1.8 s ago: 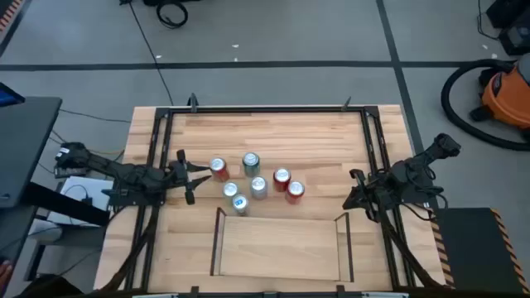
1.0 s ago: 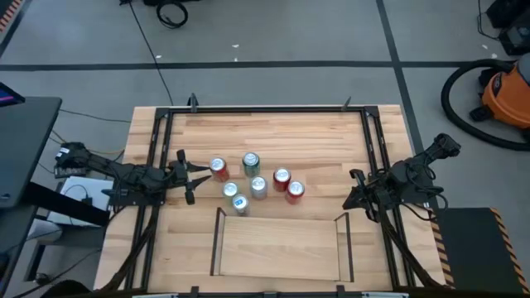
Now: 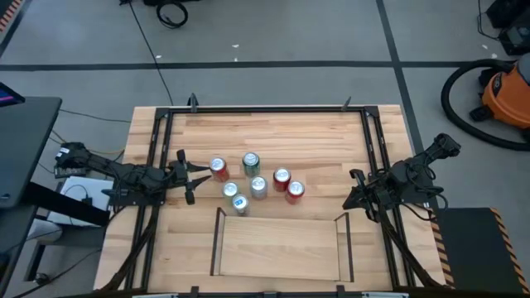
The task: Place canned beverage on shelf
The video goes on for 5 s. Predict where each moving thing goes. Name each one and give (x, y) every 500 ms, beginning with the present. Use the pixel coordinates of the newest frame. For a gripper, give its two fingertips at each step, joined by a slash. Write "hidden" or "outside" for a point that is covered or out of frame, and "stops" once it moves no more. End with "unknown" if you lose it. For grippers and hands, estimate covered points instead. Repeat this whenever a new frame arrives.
robot's left gripper: (210, 169)/(211, 177) (210, 169)/(211, 177) (210, 169)/(211, 177) (210, 169)/(211, 177) (210, 169)/(211, 177) (210, 166)/(211, 173) (209, 164)/(210, 169) (209, 174)/(208, 179) (203, 170)/(201, 177) (204, 165)/(204, 172) (196, 181)/(192, 190)
robot's right gripper: (343, 209)/(342, 207) (343, 209)/(342, 207) (343, 209)/(342, 207) (343, 209)/(342, 207) (343, 209)/(342, 207) (343, 208)/(342, 206) (341, 206)/(341, 204) (354, 204)/(353, 201) (363, 200)/(362, 197) (367, 204)/(365, 201) (359, 161)/(358, 159)

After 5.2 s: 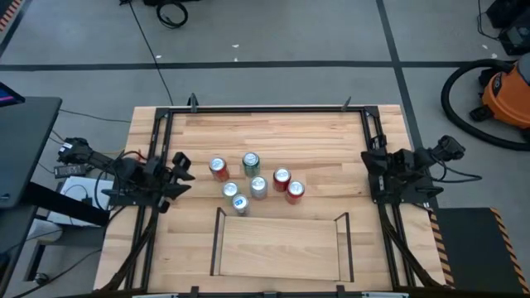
red soda can: (295, 192) (295, 192) (295, 192) (295, 192) (295, 192) hidden hidden hidden hidden (316, 214) (317, 215)
robot's left gripper: (196, 178)/(192, 187) (208, 165)/(208, 173) (215, 164)/(215, 172) (223, 169)/(223, 179) (228, 172)/(228, 182) (228, 161)/(230, 170) stops
robot's right gripper: (360, 155)/(360, 152) (353, 166)/(352, 163) (327, 162)/(327, 160) (298, 168)/(298, 166) (283, 181)/(286, 172) (291, 198)/(298, 180) (293, 197)/(301, 178) (293, 204)/(302, 184) (288, 218)/(297, 198) (294, 218)/(302, 199) (296, 216)/(304, 196)

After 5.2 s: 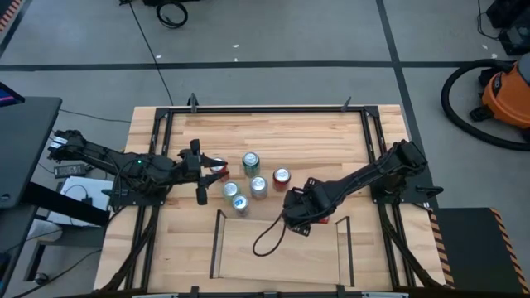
red soda can: (317, 215) (318, 215) (318, 214) (321, 213) (321, 208) (309, 205) (298, 203) (297, 200) (297, 198) (295, 202) (294, 205)
robot's left gripper: (228, 163)/(230, 172) (228, 164)/(230, 172) (228, 164)/(230, 173) (228, 164)/(230, 173) (228, 164)/(230, 173) (230, 165)/(232, 174) (240, 185)/(239, 195) (260, 179)/(262, 195) (277, 193)/(278, 211) (288, 197)/(288, 222) (293, 197)/(292, 222)
robot's right gripper: (299, 217)/(306, 197) (309, 217)/(314, 197) (307, 215)/(312, 195) (311, 217)/(315, 198) (313, 211)/(315, 195) (301, 210)/(303, 192) (296, 213)/(296, 195) (295, 209)/(293, 190) (299, 211)/(294, 188) (298, 217)/(291, 194) (294, 217)/(288, 194)

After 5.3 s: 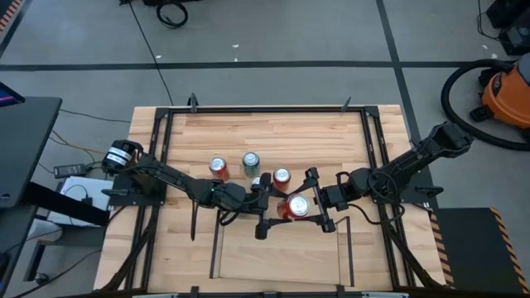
red soda can: (293, 207) (291, 197) (285, 181) (280, 172) (276, 166) (274, 161) (272, 161) (277, 169) (288, 190) (299, 218) (308, 235)
robot's left gripper: (292, 199)/(291, 220) (289, 191)/(291, 211) (279, 171)/(287, 190) (268, 158)/(279, 174) (264, 153)/(275, 167) (263, 152)/(274, 166) (263, 152)/(274, 167) (269, 162)/(281, 183) (265, 171)/(274, 196) (266, 191)/(267, 219) (264, 201)/(259, 229)
robot's right gripper: (294, 217)/(287, 193) (288, 209)/(287, 181) (288, 191)/(295, 167) (290, 182)/(299, 159) (277, 174)/(290, 153) (270, 166)/(283, 146) (269, 166)/(278, 150) (275, 178)/(280, 159) (290, 192)/(292, 173) (303, 226)/(299, 205) (314, 244)/(305, 225)

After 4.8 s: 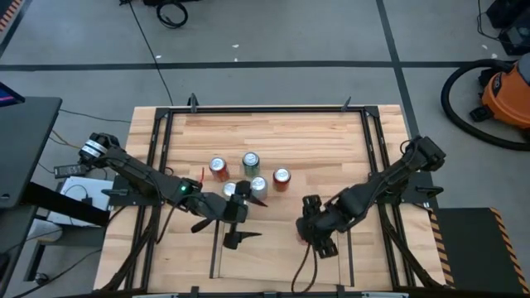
red soda can: (282, 180) (282, 180) (282, 180) (282, 180) (282, 180) hidden hidden hidden hidden (284, 185) (282, 198)
robot's left gripper: (267, 206)/(262, 234) (261, 195)/(256, 223) (260, 191)/(258, 219) (259, 192)/(257, 219) (259, 192)/(257, 219) (258, 188)/(257, 215) (245, 184)/(246, 212) stops
robot's right gripper: (310, 242)/(304, 222) (319, 242)/(307, 224) (319, 245)/(306, 228) (318, 243)/(306, 225) (313, 249)/(301, 226) (293, 225)/(288, 199) (284, 197)/(285, 174) (275, 185)/(276, 163) (278, 186)/(280, 165) (280, 191)/(280, 174) (282, 207)/(276, 189)

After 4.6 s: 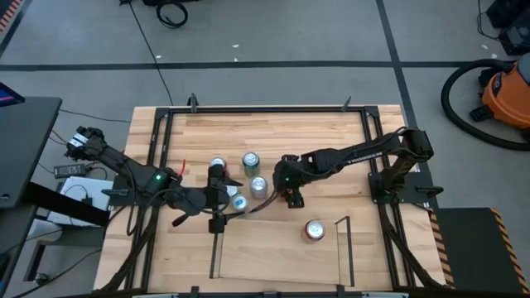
red soda can: (284, 185) (282, 201) (284, 231) (296, 254) (310, 262) (316, 266) stops
robot's left gripper: (244, 185)/(245, 212) (243, 185)/(244, 212) (243, 185)/(245, 212) (243, 184)/(245, 211) (244, 184)/(246, 211) (251, 194)/(250, 223) (250, 188)/(253, 214) (250, 188)/(254, 214) (250, 188)/(254, 213) (250, 184)/(256, 210) (240, 164)/(251, 187)
robot's right gripper: (282, 195)/(280, 178) (283, 213)/(275, 195) (290, 241)/(277, 223) (304, 265)/(288, 249) (320, 272)/(302, 258) (330, 272)/(309, 265) (331, 273)/(310, 267) (329, 273)/(305, 265) (329, 273)/(305, 263) (323, 260)/(301, 245) (290, 213)/(280, 190)

